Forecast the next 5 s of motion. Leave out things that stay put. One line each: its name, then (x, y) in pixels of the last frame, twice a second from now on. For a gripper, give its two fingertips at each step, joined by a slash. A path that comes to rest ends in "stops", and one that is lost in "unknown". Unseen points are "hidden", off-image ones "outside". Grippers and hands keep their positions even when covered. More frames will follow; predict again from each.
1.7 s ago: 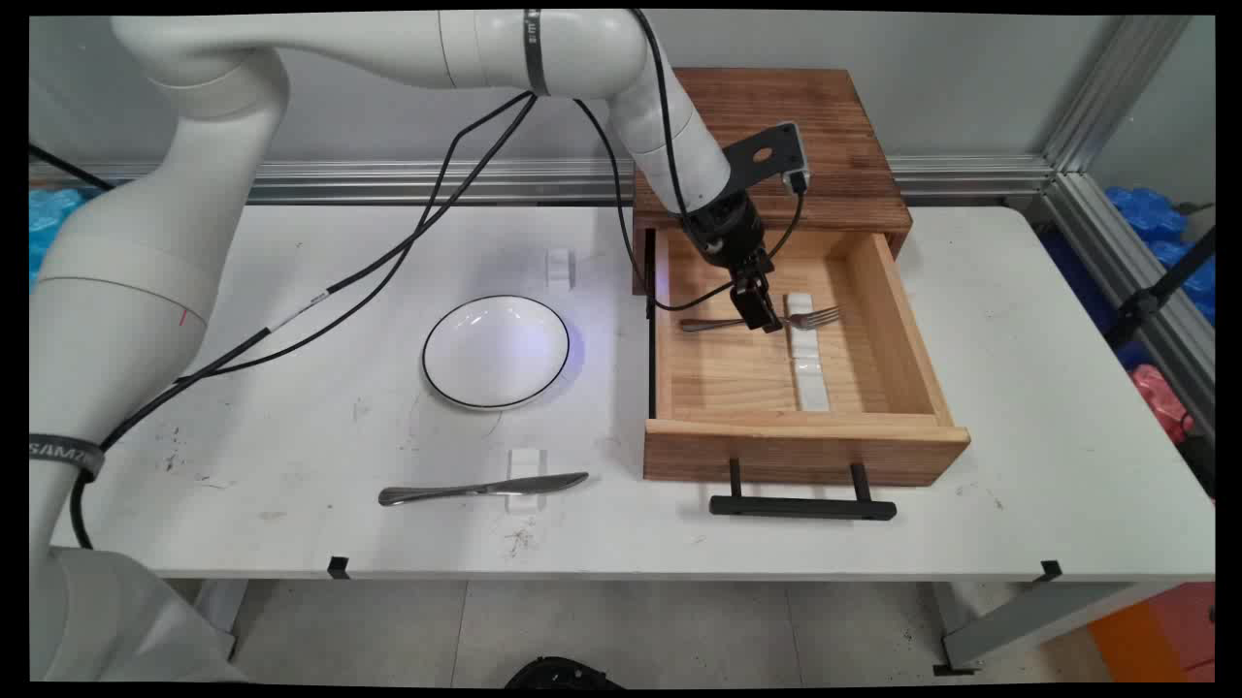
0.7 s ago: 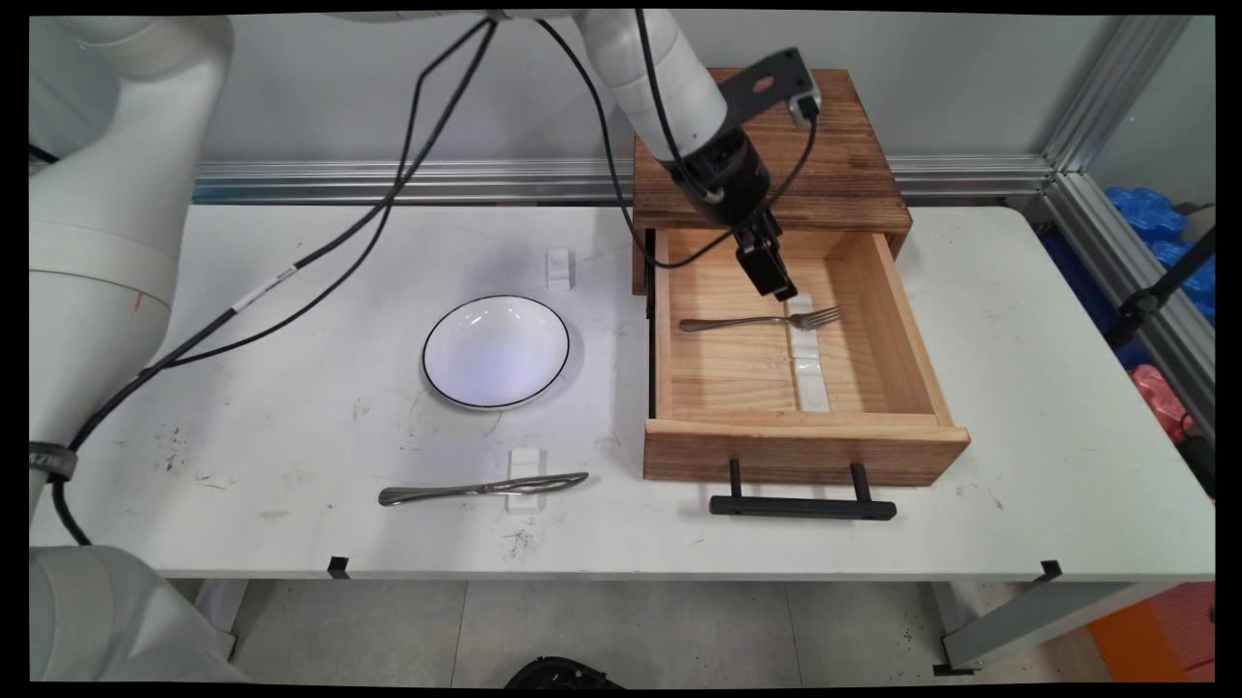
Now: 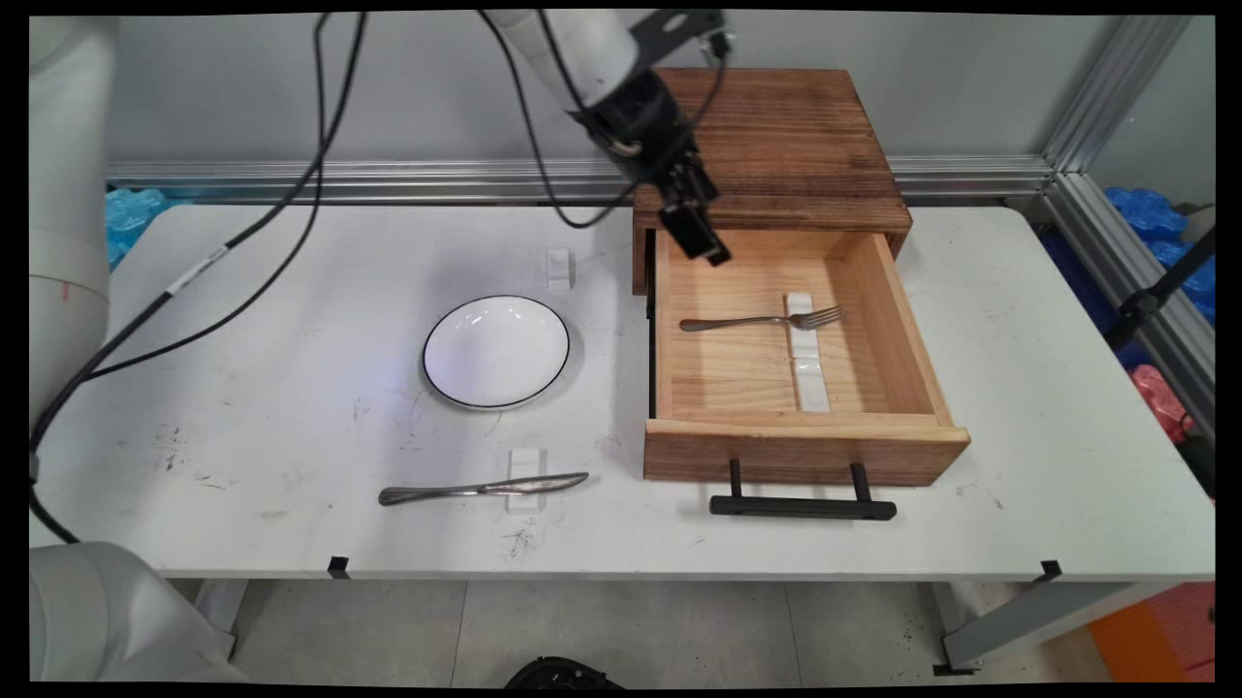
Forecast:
black robot gripper: (728, 258)/(712, 196) (619, 271)/(616, 209) (542, 315)/(547, 249) (467, 362)/(480, 292) (442, 406)/(457, 332) (454, 445)/(465, 368) (470, 482)/(477, 401) (476, 502)/(484, 420) (480, 514)/(487, 433) stops

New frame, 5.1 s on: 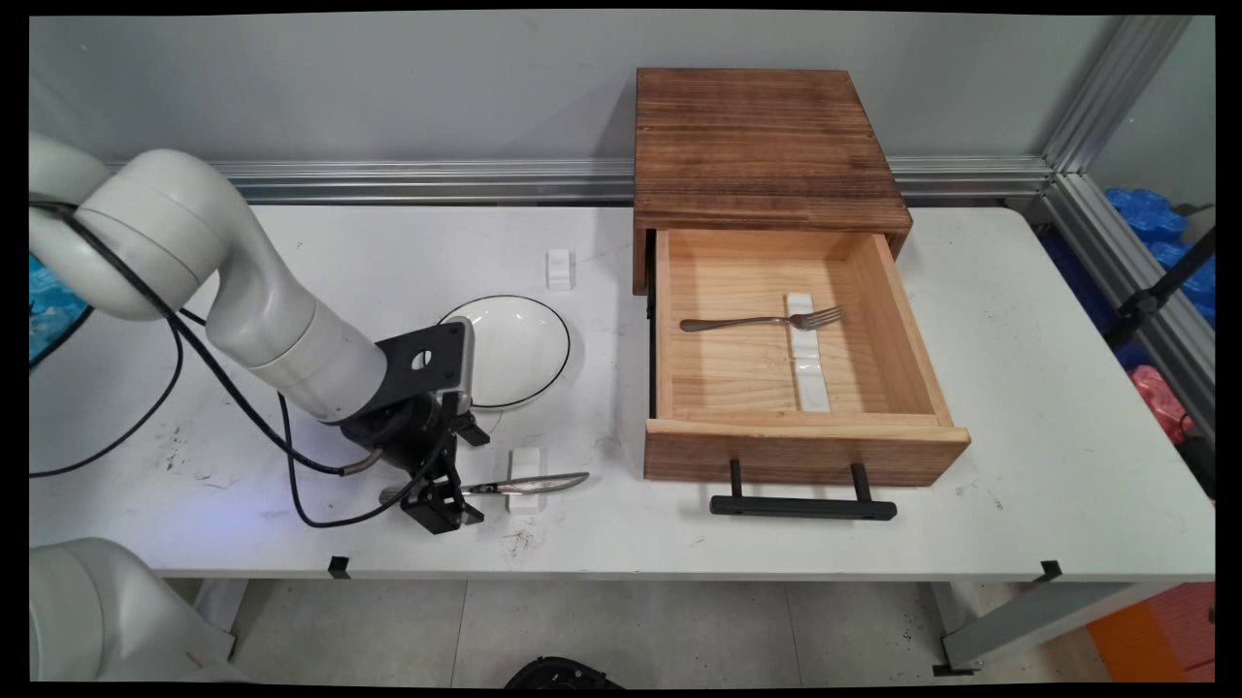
silver table knife: (483, 489) (483, 489) (483, 489) (483, 489) (485, 487) (483, 485) (480, 466) (491, 438) (514, 401) (561, 356) (633, 317)
black robot gripper: (481, 518)/(487, 438) (481, 519)/(487, 440) (485, 511)/(489, 454) (489, 502)/(490, 468) (491, 494)/(491, 480) (489, 491)/(489, 479) (486, 472)/(487, 460) (495, 444)/(497, 432) (518, 407)/(520, 396) (565, 364)/(565, 352) (636, 325)/(635, 313)

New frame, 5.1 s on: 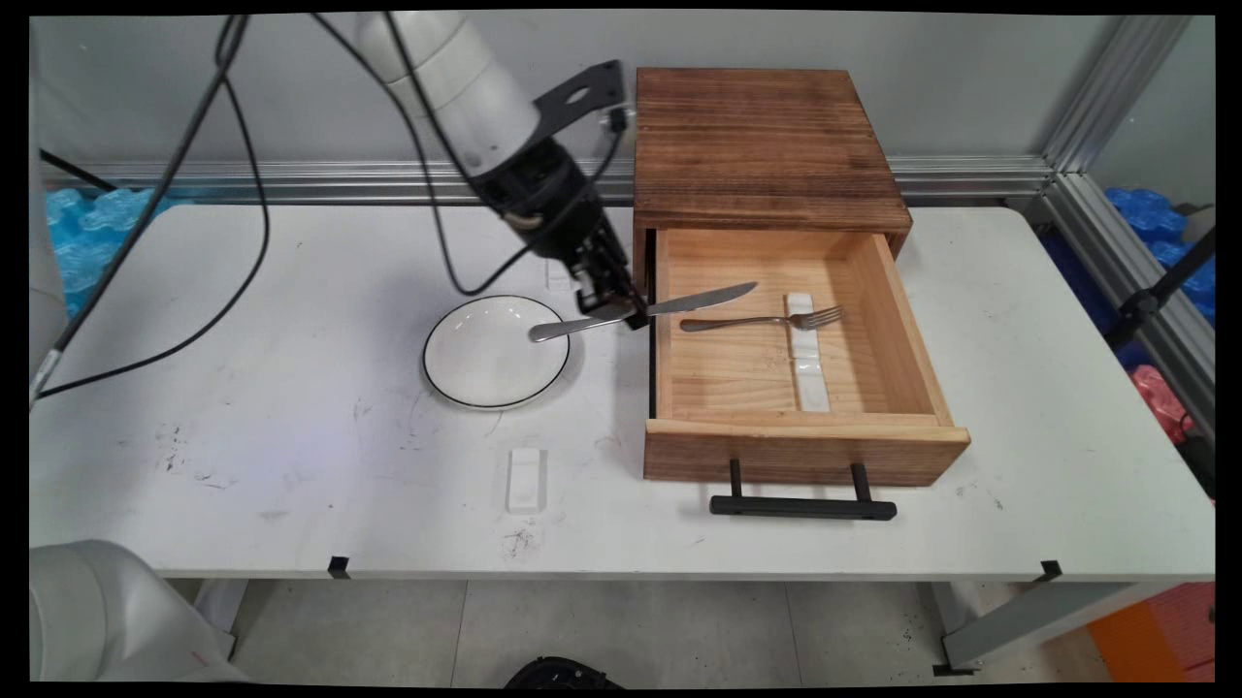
silver table knife: (642, 312) (712, 306) (763, 309) (788, 321) (796, 344) (792, 362) (788, 371) (786, 375) (784, 382) (781, 388) (778, 392)
black robot gripper: (646, 320)/(644, 308) (715, 314)/(713, 302) (765, 316)/(763, 305) (791, 330)/(790, 319) (799, 352)/(797, 341) (794, 369)/(792, 358) (790, 378)/(788, 367) (790, 383)/(788, 371) (788, 390)/(786, 378) (788, 403)/(782, 365) (788, 413)/(778, 353)

